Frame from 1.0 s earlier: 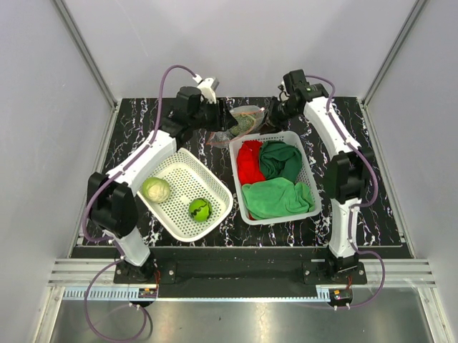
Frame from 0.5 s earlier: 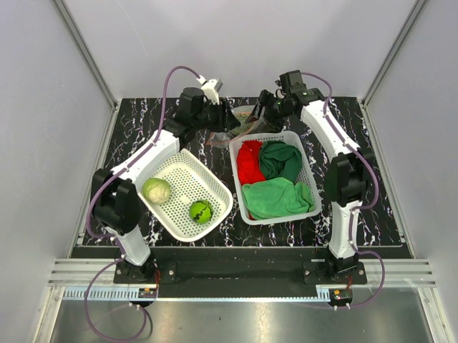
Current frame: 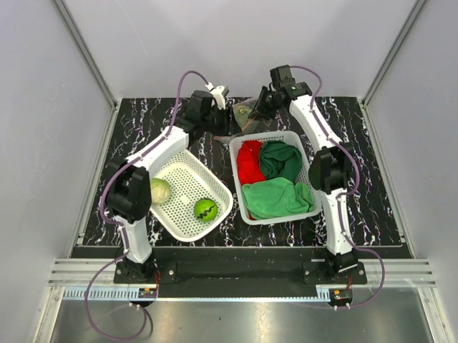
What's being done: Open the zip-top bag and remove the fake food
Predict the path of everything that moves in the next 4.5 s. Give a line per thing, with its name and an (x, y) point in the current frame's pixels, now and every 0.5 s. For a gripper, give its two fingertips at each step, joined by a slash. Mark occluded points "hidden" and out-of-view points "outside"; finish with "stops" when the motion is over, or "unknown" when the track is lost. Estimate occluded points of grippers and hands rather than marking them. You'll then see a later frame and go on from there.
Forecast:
clear zip-top bag: (238, 120) (233, 123) (228, 129) (229, 128) (230, 126) (231, 114) (238, 119) (253, 113) (266, 115) (271, 116)
netted green melon: (242, 116) (236, 119) (232, 126) (232, 124) (232, 125) (236, 113) (238, 116) (221, 135) (190, 165) (182, 174)
small green toy watermelon: (205, 209) (198, 210) (196, 209) (191, 206) (192, 208) (194, 207) (194, 207) (194, 207) (193, 206) (190, 206)
robot's left gripper: (234, 130)/(241, 130) (227, 126)/(235, 126) (228, 123)/(237, 123) (233, 130)/(241, 129) (241, 113)/(241, 113) (238, 100)/(238, 100) (249, 91)/(249, 91) (219, 122)/(219, 122) (200, 163)/(200, 163) (182, 173)/(202, 167)
robot's right gripper: (249, 118)/(251, 119) (240, 129)/(240, 129) (239, 132)/(239, 132) (240, 132)/(240, 132) (244, 132)/(244, 132) (256, 126)/(256, 126) (250, 120)/(250, 120) (265, 106)/(265, 106) (267, 113)/(283, 124) (277, 114)/(298, 125)

